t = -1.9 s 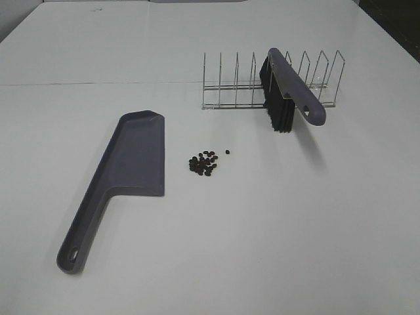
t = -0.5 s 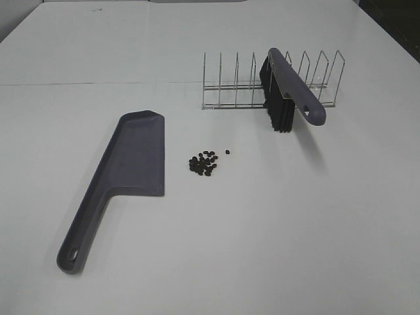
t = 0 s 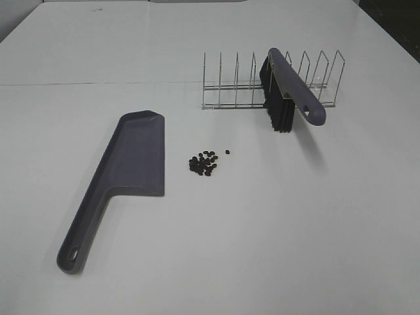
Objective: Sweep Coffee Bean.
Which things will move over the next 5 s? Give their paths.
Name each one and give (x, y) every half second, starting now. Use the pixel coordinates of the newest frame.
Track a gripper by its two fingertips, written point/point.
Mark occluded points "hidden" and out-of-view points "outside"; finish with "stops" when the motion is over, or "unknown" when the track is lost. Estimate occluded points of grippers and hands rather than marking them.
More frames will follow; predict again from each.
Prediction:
gray dustpan: (121, 178) (121, 178) (121, 178) (121, 178) (121, 178) (121, 178) (121, 178) (121, 178) (121, 178) (116, 177) (109, 182)
left gripper: outside outside outside outside outside outside (38, 198)/(108, 205) (52, 201)/(118, 207) (58, 205)/(122, 210) (74, 204)/(102, 209) (67, 209)/(92, 214)

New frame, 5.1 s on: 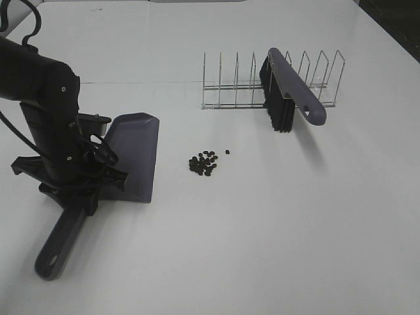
gray dustpan: (108, 182) (92, 172) (95, 143) (100, 130) (97, 134) (93, 140) (90, 141) (87, 142) (86, 143) (85, 144) (83, 163)
gray brush with black bristles: (288, 91) (288, 91) (288, 91) (288, 91) (288, 91) (288, 90) (289, 90) (289, 90) (290, 89) (292, 88) (324, 72)
left gripper: (66, 209)/(91, 215) (45, 194)/(71, 201) (49, 167)/(74, 173) (54, 156)/(80, 162) (51, 159)/(78, 165) (47, 162)/(74, 169) (44, 162)/(71, 169) (41, 163)/(68, 170) (39, 163)/(67, 170) (39, 163)/(67, 170) (34, 182)/(63, 190)
right gripper: outside outside outside outside (324, 64)/(385, 61) (276, 73)/(327, 69) (275, 82)/(321, 78) (274, 92)/(315, 88) (277, 96)/(309, 92) (283, 98)/(305, 93) (314, 85)/(339, 80)

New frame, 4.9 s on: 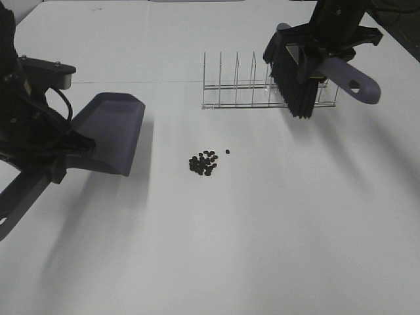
gray dustpan: (77, 156) (99, 181) (131, 194) (136, 189) stops
gray brush with black bristles: (313, 71) (353, 75) (354, 94) (347, 121) (295, 139) (215, 155) (189, 129) (207, 94) (297, 105) (342, 118) (344, 114)
dark coffee beans: (204, 163) (204, 163) (204, 163) (204, 163) (204, 163) (194, 165) (157, 171) (142, 173) stops
left gripper: (28, 175)/(57, 183) (51, 201)/(79, 208) (86, 217)/(109, 225) (91, 211)/(114, 219) stops
right gripper: (302, 83)/(326, 78) (343, 90)/(371, 86) (343, 114)/(371, 108) (336, 137)/(359, 130) (282, 153)/(302, 147) (204, 162)/(226, 156) (178, 139)/(203, 133) (195, 111)/(221, 104) (282, 124)/(308, 117) (328, 135)/(353, 128) (332, 129)/(355, 123)

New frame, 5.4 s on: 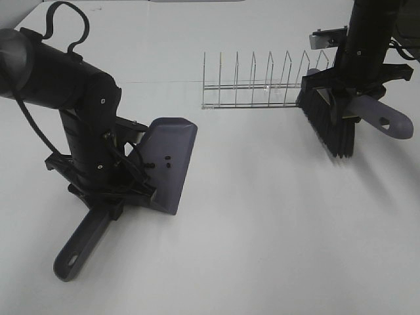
gray dustpan: (136, 189) (136, 189) (136, 189) (136, 189) (136, 190) (135, 192) (135, 194) (137, 177) (140, 160) stops
gray brush with black bristles: (345, 112) (344, 117) (343, 111) (331, 97) (324, 93) (320, 90) stops
dark coffee beans: (140, 175) (140, 175) (140, 175) (140, 175) (140, 176) (138, 177) (138, 179) (140, 165) (142, 152) stops
left gripper: (92, 212)/(115, 220) (92, 212)/(115, 220) (92, 212)/(115, 220) (92, 212)/(115, 221) (91, 213)/(114, 221) (90, 215)/(113, 223) (90, 218)/(113, 226) (96, 201)/(119, 208) (103, 184)/(125, 190) (62, 147)/(101, 151) (15, 105)/(66, 107)
right gripper: (335, 124)/(358, 119) (334, 128)/(356, 123) (333, 123)/(355, 118) (320, 107)/(342, 103) (313, 104)/(335, 100) (300, 95)/(343, 92) (304, 70)/(346, 72) (332, 61)/(383, 65) (360, 51)/(419, 58) outside outside

